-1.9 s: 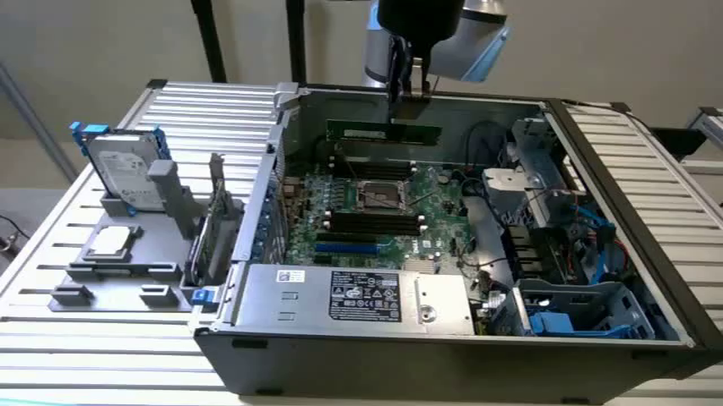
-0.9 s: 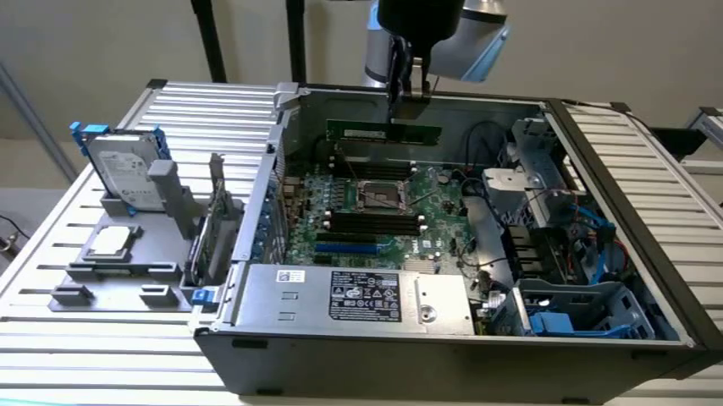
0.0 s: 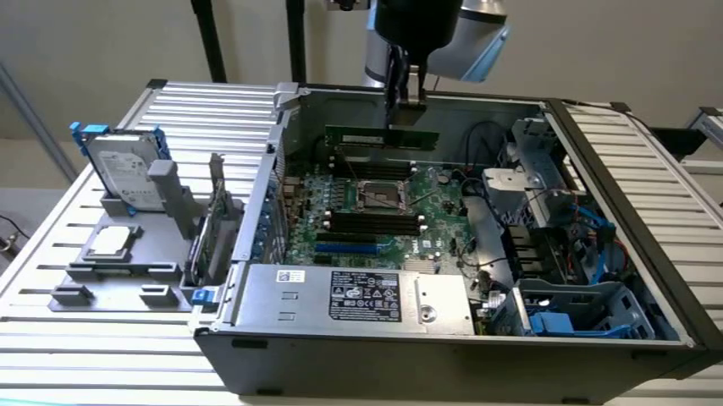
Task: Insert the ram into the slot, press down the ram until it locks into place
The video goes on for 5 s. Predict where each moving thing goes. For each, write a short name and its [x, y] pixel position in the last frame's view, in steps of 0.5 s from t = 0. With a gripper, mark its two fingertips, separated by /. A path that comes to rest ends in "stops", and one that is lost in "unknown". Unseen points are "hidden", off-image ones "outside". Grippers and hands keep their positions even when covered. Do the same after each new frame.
green RAM stick: [381, 139] [378, 144] [376, 149] [375, 153] [374, 158] [374, 161] [375, 165] [377, 170] [380, 175] [381, 180] [381, 186]
gripper: [389, 142]/[390, 143] [386, 147]/[387, 149] [384, 153]/[384, 154] [383, 157]/[383, 159] [382, 161]/[382, 163] [381, 165]/[382, 166] [381, 168]/[381, 170] [384, 173]/[384, 175] [387, 179]/[387, 180] [387, 184]/[388, 186] [387, 190]/[387, 191]

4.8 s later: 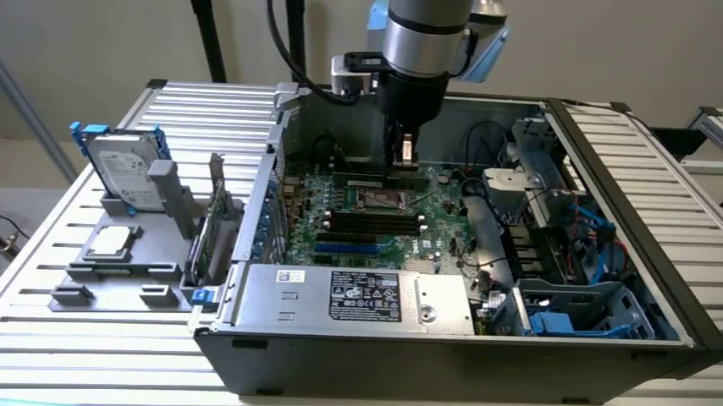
green RAM stick: [382, 184] [381, 189] [380, 195] [379, 200] [378, 205] [377, 209] stops
gripper: [387, 187]/[387, 189] [387, 193]/[387, 195] [386, 198]/[386, 200] [385, 204]/[385, 206] [384, 209]/[384, 210] [384, 213]/[384, 215] [383, 217]/[383, 219] stops

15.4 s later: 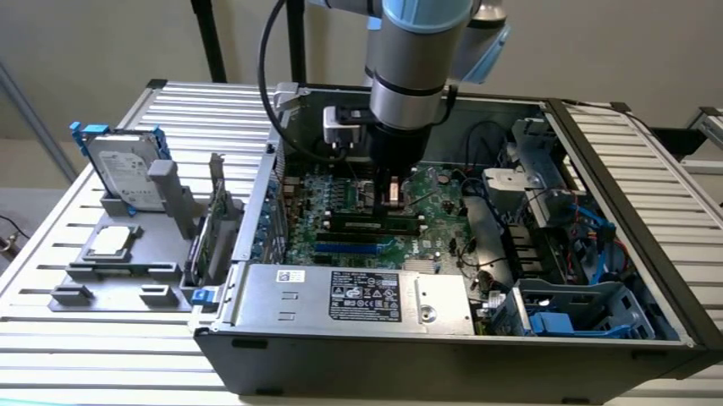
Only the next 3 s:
gripper: [377, 221]/[377, 221] [377, 223]/[377, 223] [376, 225]/[376, 225] [377, 216]/[377, 216] [378, 206]/[378, 206] stops

